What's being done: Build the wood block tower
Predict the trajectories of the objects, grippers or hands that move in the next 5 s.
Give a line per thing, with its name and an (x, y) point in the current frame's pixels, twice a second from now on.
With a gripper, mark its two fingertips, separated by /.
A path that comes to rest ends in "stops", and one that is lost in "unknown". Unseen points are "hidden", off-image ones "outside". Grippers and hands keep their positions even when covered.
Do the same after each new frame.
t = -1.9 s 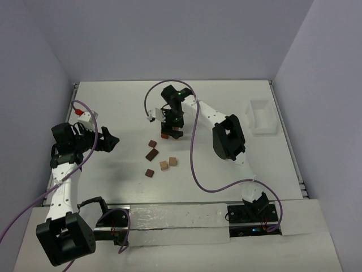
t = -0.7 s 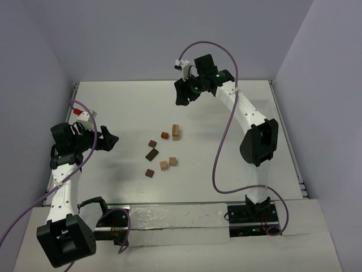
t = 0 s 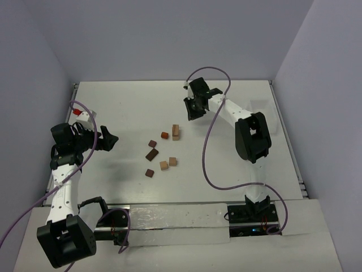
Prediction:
robot's right gripper: (189, 120)/(192, 119) (184, 131)/(192, 129) (179, 134)/(189, 130) (180, 134)/(191, 131) (180, 135)/(190, 132) (178, 135)/(188, 133) (179, 136)/(190, 133) (188, 145)/(199, 142) (183, 144)/(183, 144) (176, 141)/(186, 128) (188, 137)/(184, 120)

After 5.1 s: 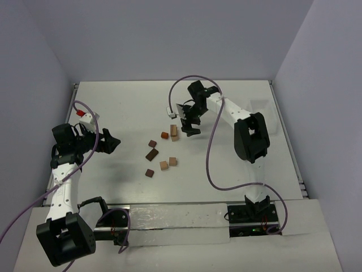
robot's right gripper: (188, 136)/(183, 120) (184, 140)/(180, 125) (183, 142)/(180, 127) (180, 140)/(177, 125) (178, 139)/(175, 124) (178, 141)/(175, 126) (177, 142)/(174, 127) (177, 142)/(174, 127) (175, 143)/(172, 128) stops

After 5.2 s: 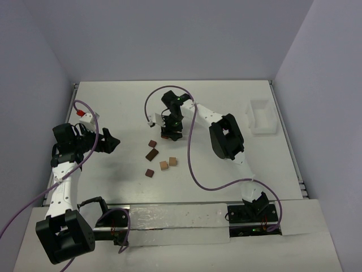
robot's right gripper: (174, 141)/(172, 130) (174, 143)/(172, 128) (174, 143)/(172, 128) (175, 142)/(173, 128) (181, 142)/(179, 127) (190, 141)/(188, 126) (191, 141)/(195, 124) (190, 147)/(190, 147) (185, 153)/(185, 153) (180, 158)/(180, 158) (177, 160)/(177, 160)

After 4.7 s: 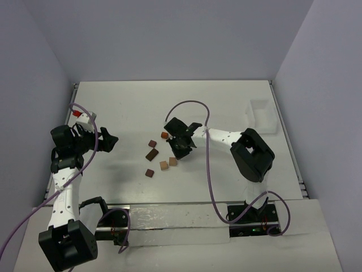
robot's left gripper: (102, 133)/(117, 137) (102, 134)/(117, 137) (102, 134)/(118, 138) (102, 133)/(118, 138) (107, 124)/(120, 137) (144, 142)/(135, 160) (171, 148)/(154, 159) (177, 156)/(160, 165) (175, 159)/(158, 167) stops
robot's right gripper: (178, 158)/(178, 158) (176, 161)/(176, 161) (174, 161)/(174, 161) (173, 162)/(173, 161) (172, 147)/(187, 139) (210, 116)/(225, 114) (215, 119)/(229, 117) stops

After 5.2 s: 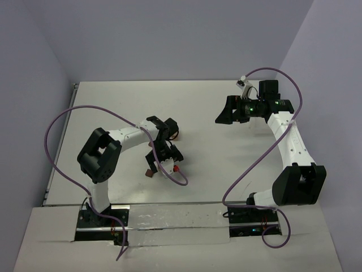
robot's left gripper: (173, 160)/(157, 168) (173, 162)/(158, 168) (171, 163)/(160, 168) (185, 147)/(176, 157) (177, 114)/(175, 126) (173, 119)/(173, 129) (175, 120)/(177, 131) (175, 122)/(177, 132) stops

